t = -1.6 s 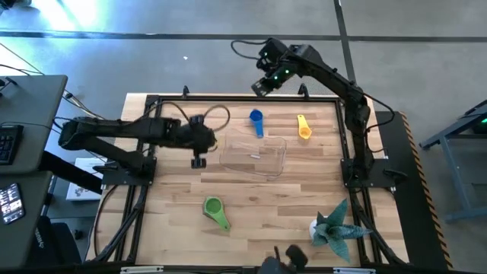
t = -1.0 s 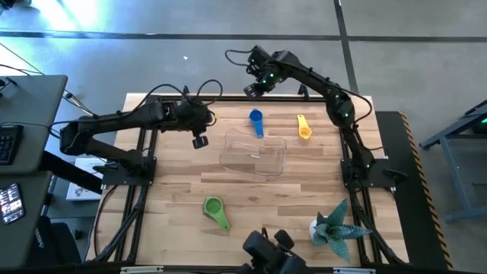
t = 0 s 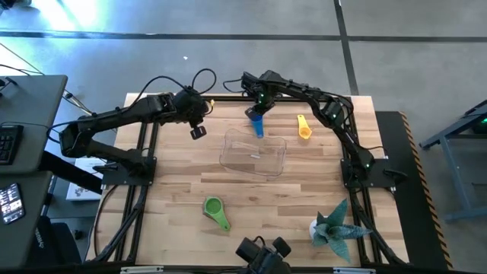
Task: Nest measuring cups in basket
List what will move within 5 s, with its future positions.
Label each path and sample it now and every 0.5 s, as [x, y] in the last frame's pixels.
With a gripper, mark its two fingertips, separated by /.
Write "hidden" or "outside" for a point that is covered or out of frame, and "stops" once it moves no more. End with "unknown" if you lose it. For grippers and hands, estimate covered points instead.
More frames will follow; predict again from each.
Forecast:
blue measuring cup: [257, 122] [256, 121] [255, 120] [248, 118] [240, 130] [230, 153] [219, 184] [211, 210] [214, 212] stops
robot's left gripper: [203, 113]/[204, 116] [200, 109]/[201, 112] [198, 110]/[199, 113] [190, 117]/[191, 119] [187, 119]/[188, 122] [179, 131]/[180, 134] stops
robot's right gripper: [260, 115]/[264, 113] [258, 114]/[261, 112] [261, 113]/[261, 113] [253, 108]/[253, 108] [250, 105]/[250, 105] [228, 149]/[228, 149] [210, 182]/[210, 182] [211, 198]/[211, 198] [214, 200]/[214, 200] stops

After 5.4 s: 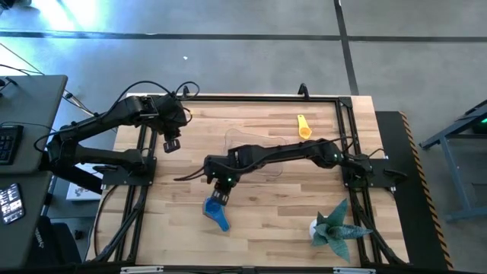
robot's left gripper: [179, 132]/[180, 135] [180, 131]/[181, 134] [180, 131]/[181, 134] [180, 131]/[181, 134] [184, 128]/[184, 131] [185, 119]/[186, 121] [184, 113]/[186, 115] stops
robot's right gripper: [218, 193]/[219, 190] [238, 159]/[239, 156] [257, 117]/[259, 114] [276, 99]/[278, 97] [291, 108]/[294, 106] [302, 122]/[304, 120] [296, 132]/[300, 130] [298, 135]/[303, 133] [299, 137]/[304, 135] [301, 138]/[302, 137] [298, 131]/[298, 131]

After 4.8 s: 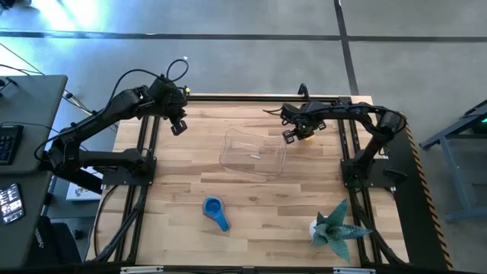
yellow measuring cup: [306, 129] [288, 120] [271, 112] [261, 147] [257, 185] [255, 202] [255, 202] [257, 204] [258, 208] [257, 210] [258, 213]
robot's left gripper: [184, 112]/[186, 115] [184, 112]/[186, 115] [184, 114]/[185, 116] [182, 125]/[183, 128] [182, 130]/[183, 132] stops
robot's right gripper: [301, 137]/[301, 137] [292, 119]/[292, 119] [268, 117]/[268, 117] [257, 159]/[257, 159] [257, 207]/[257, 207] [258, 218]/[258, 218] [259, 216]/[259, 216] [261, 219]/[261, 218] [263, 223]/[263, 221] [263, 224]/[263, 222] [265, 226]/[265, 222]

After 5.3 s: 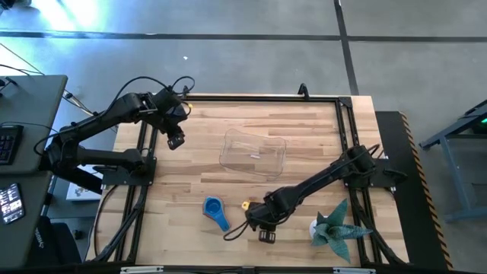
robot's left gripper: [182, 134]/[184, 136] [193, 144]/[194, 147] [211, 163]/[210, 166] [224, 170]/[223, 174] [244, 173]/[242, 180] [262, 190]/[260, 195] [267, 206]/[265, 212] [267, 214]/[265, 219] [266, 222]/[263, 228] stops
robot's right gripper: [264, 227]/[265, 222] [263, 215]/[265, 211] [266, 184]/[269, 181] [272, 144]/[276, 141] [280, 128]/[284, 125] [285, 124]/[289, 120] stops

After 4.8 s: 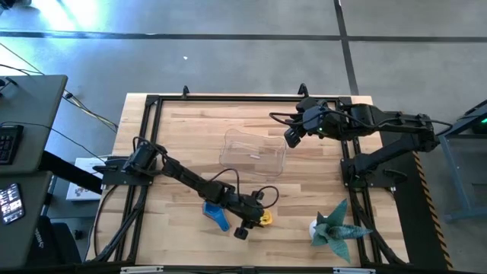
robot's left gripper: [264, 222]/[262, 227] [262, 221]/[260, 226] [261, 220]/[260, 224] [262, 220]/[262, 220] [266, 220]/[266, 220] [266, 212]/[266, 212] [258, 203]/[258, 203] [240, 200]/[240, 200] [225, 208]/[225, 208] [211, 204]/[211, 204] [199, 194]/[199, 194]
robot's right gripper: [286, 120]/[290, 117] [286, 120]/[290, 117] [286, 120]/[290, 117] [286, 120]/[290, 117] [286, 121]/[290, 117] [286, 121]/[290, 117] [286, 121]/[290, 117] [288, 122]/[292, 118] [281, 142]/[284, 138] [263, 178]/[266, 174] [244, 204]/[247, 201]

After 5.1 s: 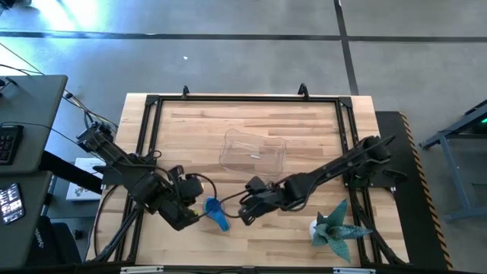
yellow measuring cup: hidden [191, 189] [191, 186] [190, 186] [190, 186] [190, 186] [190, 188] [189, 191] [202, 196] hidden hidden
robot's left gripper: [198, 193]/[198, 193] [196, 189]/[196, 189] [195, 188]/[195, 188] [193, 187]/[193, 187] [193, 187]/[193, 187] [193, 187]/[193, 187] [192, 188]/[192, 188] [193, 189]/[193, 189] [203, 193]/[203, 193] [216, 199]/[216, 199] [217, 201]/[217, 202]
robot's right gripper: [243, 206]/[247, 203] [233, 217]/[236, 214] [230, 215]/[233, 213] [226, 219]/[229, 217] [223, 221]/[227, 220] [217, 222]/[220, 221] [213, 221]/[216, 220] [221, 218]/[224, 215] [241, 175]/[244, 171] [254, 163]/[258, 159] [256, 163]/[259, 159]

